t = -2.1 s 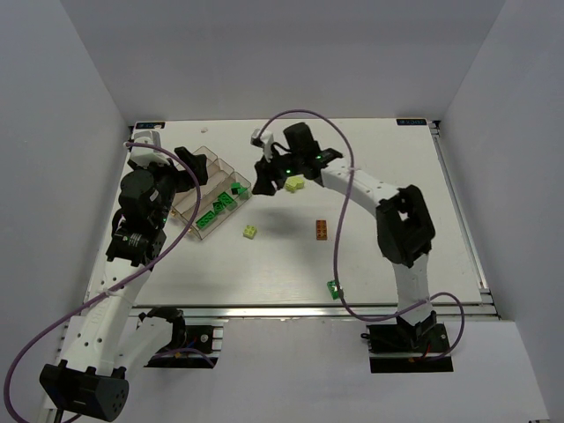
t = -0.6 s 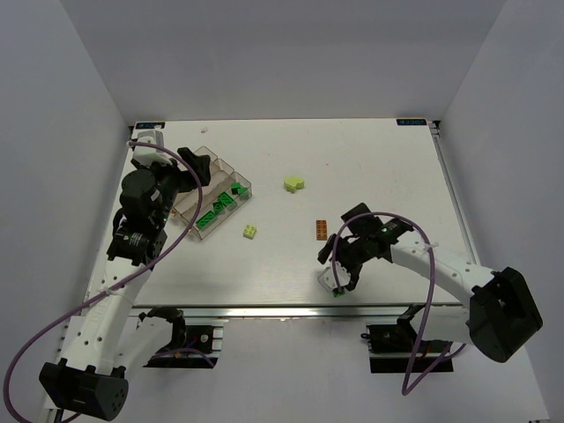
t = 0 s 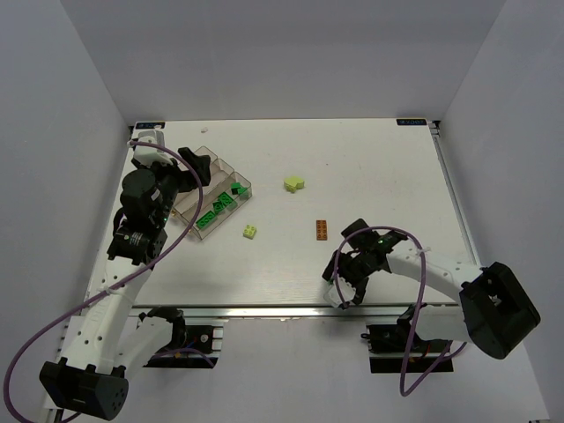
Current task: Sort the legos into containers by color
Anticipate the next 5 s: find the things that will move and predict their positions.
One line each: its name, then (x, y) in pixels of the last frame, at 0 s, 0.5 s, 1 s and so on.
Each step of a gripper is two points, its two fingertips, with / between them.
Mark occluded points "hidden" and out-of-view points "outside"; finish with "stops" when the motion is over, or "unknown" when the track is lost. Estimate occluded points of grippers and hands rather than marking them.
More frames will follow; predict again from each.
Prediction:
dark green lego brick: (333, 287) (323, 290) hidden hidden hidden hidden hidden (227, 196) (229, 194) (229, 193) hidden
robot's left gripper: (177, 159)/(207, 155) (177, 159)/(207, 155) (177, 159)/(208, 155) (177, 159)/(208, 156) (177, 159)/(207, 155) (175, 159)/(206, 155) (174, 159)/(205, 155) (174, 159)/(205, 155) (172, 159)/(203, 155) (202, 165)/(229, 164) (231, 176)/(257, 179)
robot's right gripper: (343, 286)/(325, 271) (331, 291)/(312, 280) (322, 287)/(313, 280) (319, 281)/(311, 273) (279, 239)/(274, 230) (248, 210)/(245, 200) (229, 195)/(226, 186) (229, 200)/(224, 183) (249, 204)/(247, 184) (295, 217)/(306, 188) (307, 230)/(319, 205)

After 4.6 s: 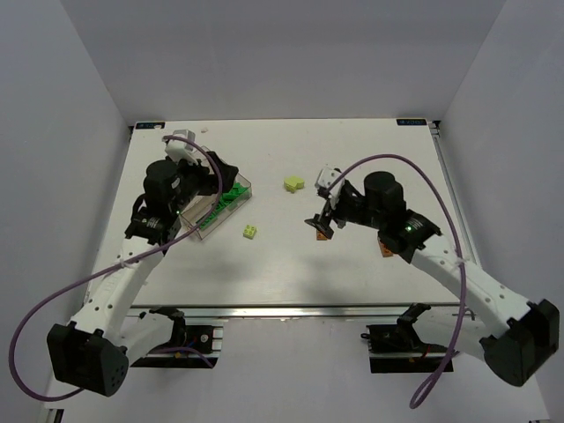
robot's left gripper: (210, 168)/(237, 168) (236, 181)/(262, 184) (252, 208)/(272, 211) (247, 211)/(269, 210) (236, 225)/(257, 224) (239, 226)/(260, 227) (245, 228)/(259, 230) (250, 229)/(260, 230) (246, 196)/(256, 197) (218, 158)/(228, 158) (200, 168)/(210, 166)
robot's right gripper: (304, 220)/(317, 191) (312, 229)/(321, 213) (318, 222)/(322, 214) (318, 233)/(325, 215) (322, 232)/(329, 212) (321, 233)/(329, 212) (321, 235)/(328, 213) (321, 235)/(329, 213) (320, 236)/(328, 214) (319, 240)/(326, 216) (318, 241)/(325, 216)

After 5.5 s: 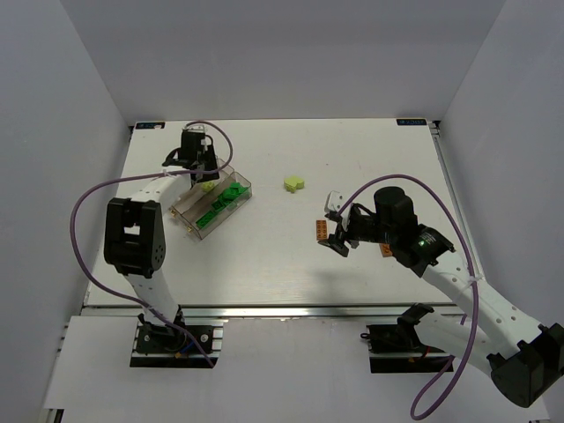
lime lego brick: (297, 182) (297, 182) (297, 182) (297, 182) (297, 182) (297, 182) hidden hidden hidden (292, 194) (282, 198)
robot's left gripper: (196, 176)/(213, 174) (236, 165)/(250, 164) (266, 190)/(288, 193) (274, 185)/(296, 191) (273, 182)/(295, 189) (277, 180)/(297, 189) (281, 178)/(301, 187) (284, 178)/(301, 185) (285, 185)/(298, 190) (279, 195)/(292, 200) (269, 199)/(283, 205)
robot's right gripper: (318, 241)/(325, 216) (318, 241)/(325, 216) (318, 240)/(326, 215) (318, 240)/(326, 215) (319, 240)/(326, 215) (318, 241)/(325, 215) (318, 241)/(325, 215) (317, 242)/(325, 216) (318, 241)/(325, 215) (320, 222)/(336, 200) (318, 214)/(336, 191)

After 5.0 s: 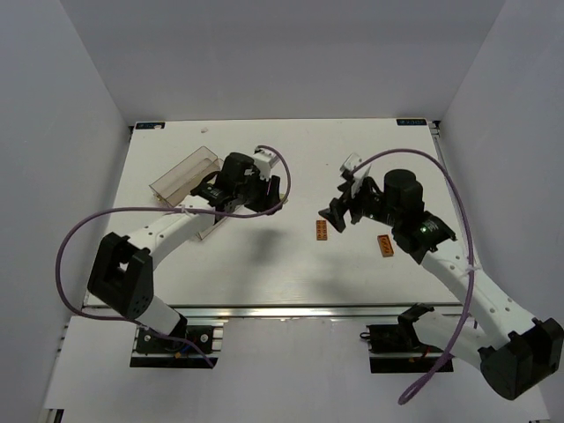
lime lego brick: (281, 198) (281, 210) (285, 206) (285, 206) (286, 207) (286, 207) (292, 196) (298, 186) (301, 186) (303, 190) (292, 188)
robot's left gripper: (268, 200)/(282, 206) (268, 206)/(280, 217) (270, 200)/(283, 214) (271, 201)/(283, 214) (272, 202)/(285, 216) (272, 201)/(285, 215) (273, 200)/(285, 214) (269, 201)/(282, 214) (211, 175)/(228, 176) (196, 175)/(213, 173) (184, 184)/(210, 179)
robot's right gripper: (318, 211)/(336, 189) (300, 201)/(311, 193) (294, 198)/(299, 197) (283, 203)/(289, 204) (277, 202)/(282, 204) (277, 205)/(280, 205) (282, 198)/(285, 199) (294, 184)/(297, 185) (300, 186)/(304, 184) stops

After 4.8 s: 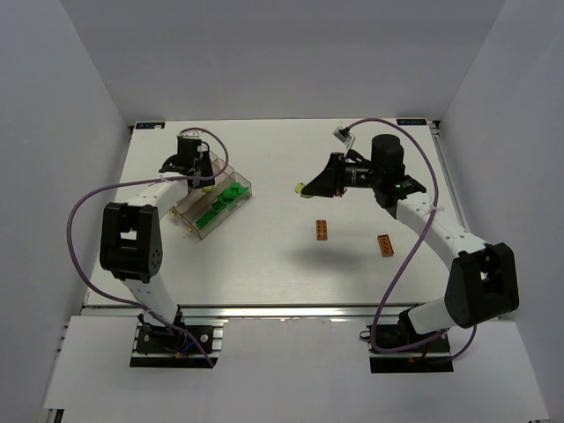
lime lego brick: (303, 190) (274, 185) (244, 179) (214, 174) (205, 179) (200, 179) (200, 175) (196, 192) (194, 198) stops
robot's left gripper: (189, 183)/(208, 180) (184, 181)/(210, 176) (176, 157)/(204, 150) (155, 152)/(185, 145) (152, 153)/(183, 145) (154, 153)/(184, 145) (156, 152)/(187, 146) (162, 155)/(191, 149) (167, 155)/(195, 149) (193, 156)/(217, 154) (254, 188)/(274, 190)
robot's right gripper: (302, 190)/(305, 188) (302, 191)/(305, 189) (265, 188)/(269, 184) (212, 177)/(217, 170) (198, 179)/(203, 171) (199, 182)/(203, 174) (196, 176)/(200, 167) (196, 179)/(202, 167) (198, 188)/(210, 167) (296, 177)/(315, 162) (330, 205)/(345, 185)

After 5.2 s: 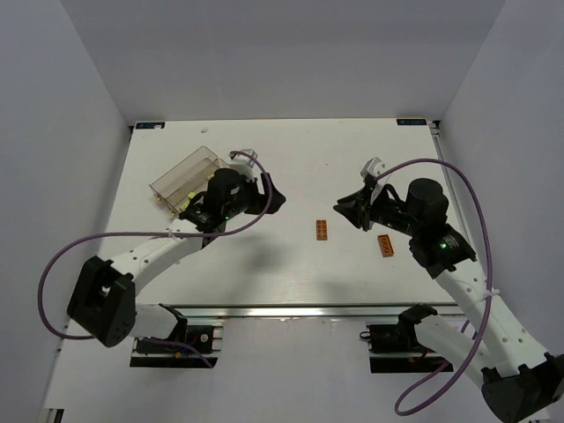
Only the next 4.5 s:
orange lego brick: (322, 230) (322, 230) (322, 230) (322, 230) (320, 230) (313, 227) (283, 211) hidden hidden hidden
robot's left gripper: (264, 197)/(285, 198) (295, 202)/(316, 205) (303, 220)/(325, 224) (307, 219)/(329, 223) (312, 225)/(327, 228) (312, 225)/(322, 228) (274, 198)/(284, 200) (216, 158)/(226, 157) (197, 143)/(207, 144) (194, 146)/(203, 148)
robot's right gripper: (334, 205)/(337, 201) (348, 197)/(351, 195) stops

